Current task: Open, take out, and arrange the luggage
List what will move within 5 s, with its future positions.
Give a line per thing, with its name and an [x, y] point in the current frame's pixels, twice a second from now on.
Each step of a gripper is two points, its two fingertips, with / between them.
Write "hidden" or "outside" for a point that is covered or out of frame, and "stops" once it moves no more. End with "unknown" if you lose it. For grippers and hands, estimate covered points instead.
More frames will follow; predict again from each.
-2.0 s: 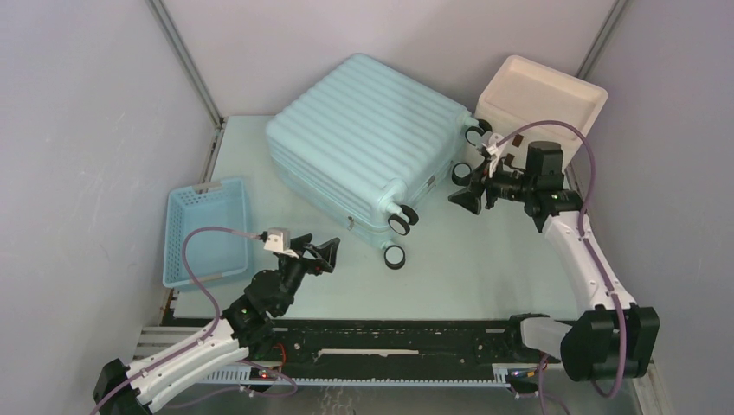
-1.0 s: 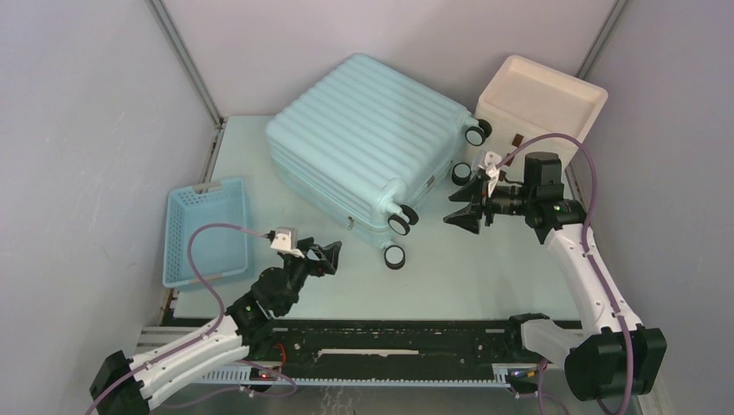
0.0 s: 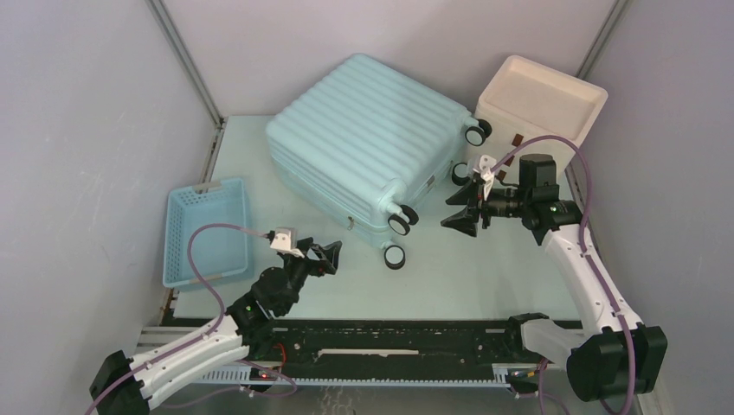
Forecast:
robot's left gripper: [313, 238]/[339, 241] [314, 238]/[338, 241] [314, 237]/[337, 240] [313, 237]/[337, 239] [313, 237]/[337, 240] [313, 237]/[337, 240] [314, 238]/[337, 240] [314, 238]/[337, 240] [304, 234]/[320, 233] [297, 244]/[317, 240] [299, 234]/[320, 233]
robot's right gripper: [441, 222]/[445, 202] [437, 225]/[441, 204] [432, 231]/[433, 207] [425, 245]/[424, 222] [420, 244]/[421, 220] [411, 236]/[417, 216] [400, 233]/[410, 218] [389, 239]/[396, 228] [354, 253]/[363, 238] [409, 262]/[406, 230] [450, 223]/[459, 194]

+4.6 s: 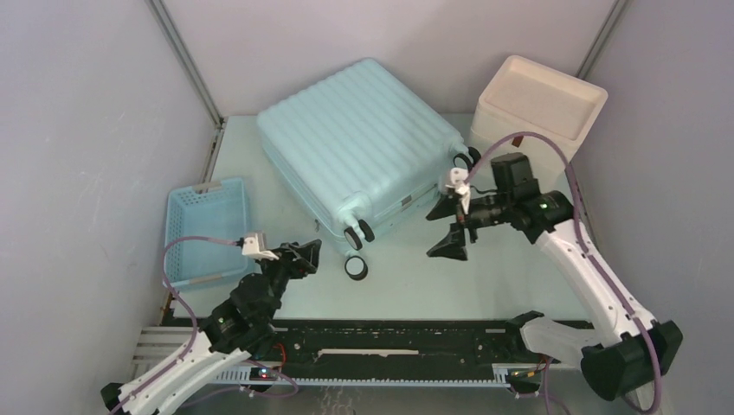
robot's left gripper: [298, 242]/[318, 239] [298, 231]/[320, 230] [295, 204]/[319, 201] [310, 203]/[332, 195] [309, 193]/[327, 183] [287, 164]/[305, 152] [273, 160]/[295, 149] [272, 187]/[294, 186] [360, 242]/[380, 250] [391, 234]/[414, 239] [405, 232]/[422, 237]
robot's right gripper: [426, 253]/[425, 220] [454, 207]/[465, 179] [459, 163]/[476, 141] [458, 168]/[478, 152] [458, 164]/[468, 155] [446, 186]/[459, 177] [425, 211]/[441, 197] [434, 232]/[444, 210] [444, 228]/[452, 205] [446, 226]/[453, 204] [450, 231]/[459, 216]

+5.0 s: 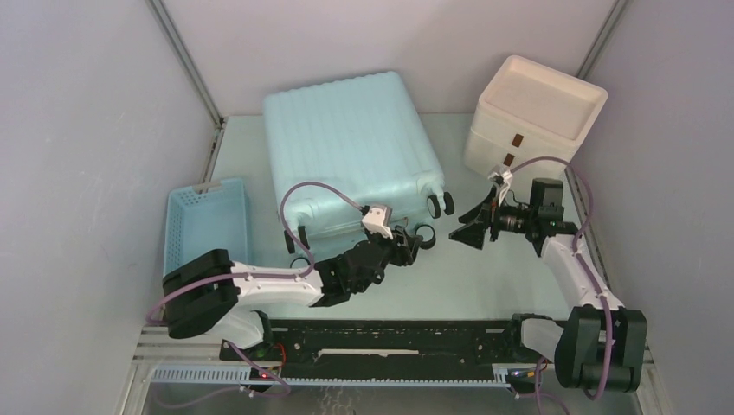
robot's left gripper: [404, 231]/[421, 235] [392, 229]/[405, 232] [362, 217]/[375, 221] [345, 221]/[358, 225] [324, 226]/[339, 228] [328, 228]/[342, 231] [335, 231]/[357, 239] [348, 233]/[369, 244] stops
robot's right gripper: [450, 233]/[459, 218] [427, 235]/[434, 228] [413, 230]/[419, 228] [405, 229]/[410, 228] [413, 228]/[421, 231] [417, 230]/[422, 235] [423, 223]/[427, 228] [413, 226]/[416, 231] [408, 217]/[410, 223] [402, 221]/[404, 225] [401, 220]/[403, 224]

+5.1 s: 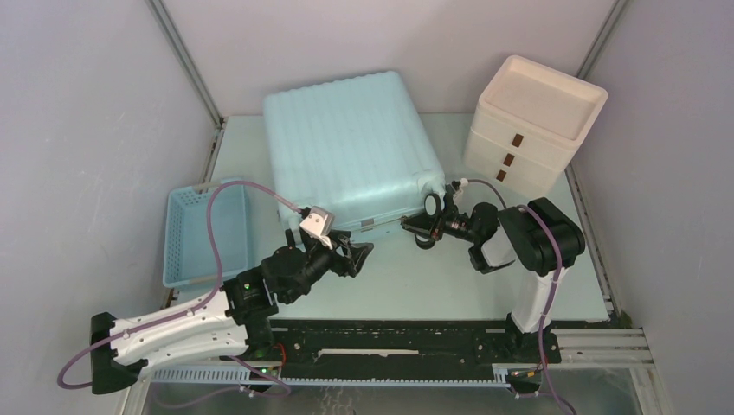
robot's right gripper: [402, 220]/[403, 223] [404, 221]/[404, 222] [415, 219]/[415, 219] [439, 213]/[439, 213] [453, 206]/[453, 206] [454, 212]/[454, 212] [454, 210]/[454, 210] [457, 209]/[457, 209] [465, 209]/[465, 209] [470, 199]/[470, 199] [468, 185]/[468, 185]

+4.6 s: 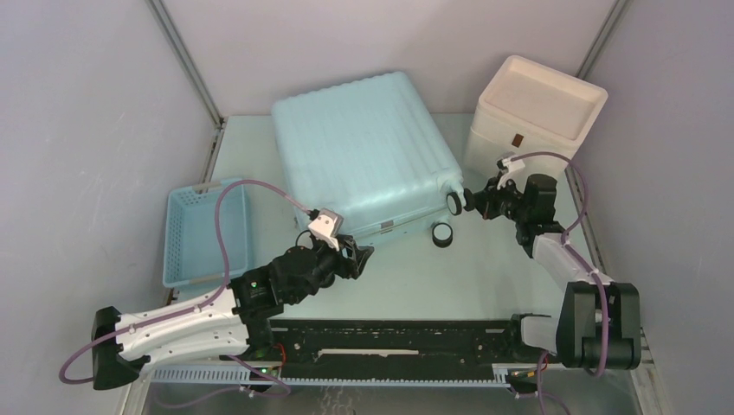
light blue hard-shell suitcase: [364, 163] [364, 163] [364, 163] [364, 163] [364, 163] [364, 163] [364, 163] [363, 163] [360, 164] [351, 165] [336, 164]
robot's left gripper: [352, 235]/[371, 245] [351, 236]/[370, 246] [341, 229]/[362, 240] [314, 199]/[339, 204] [280, 181]/[308, 181] [273, 192]/[303, 188] [273, 191]/[301, 184] [288, 184]/[309, 176] [284, 157]/[300, 147] [275, 140]/[293, 130] [274, 121]/[290, 111]
robot's right gripper: [470, 196]/[470, 196] [466, 182]/[466, 182] [466, 179]/[466, 179] [482, 171]/[498, 164] [482, 150]/[505, 127] [458, 163]/[476, 149] [458, 158]/[477, 154] [439, 167]/[451, 165] [434, 171]/[447, 167] [415, 184]/[429, 178] [394, 210]/[404, 199]

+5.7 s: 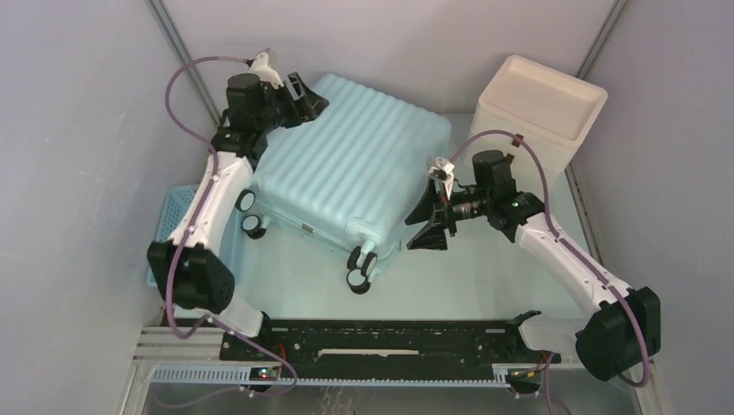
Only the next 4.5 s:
robot's left gripper: [305, 107]/[325, 100] [287, 156]/[308, 158] [300, 208]/[320, 217] [322, 226]/[343, 237] [297, 203]/[326, 215] [285, 185]/[320, 199] [295, 193]/[325, 208] [309, 203]/[331, 214] [316, 214]/[335, 222] [317, 217]/[334, 224]
robot's right gripper: [407, 245]/[405, 222] [429, 258]/[424, 224] [434, 262]/[431, 227] [433, 259]/[431, 228] [423, 255]/[426, 228] [411, 250]/[417, 228] [398, 257]/[403, 240] [393, 251]/[399, 237] [392, 249]/[395, 243] [393, 250]/[393, 250]

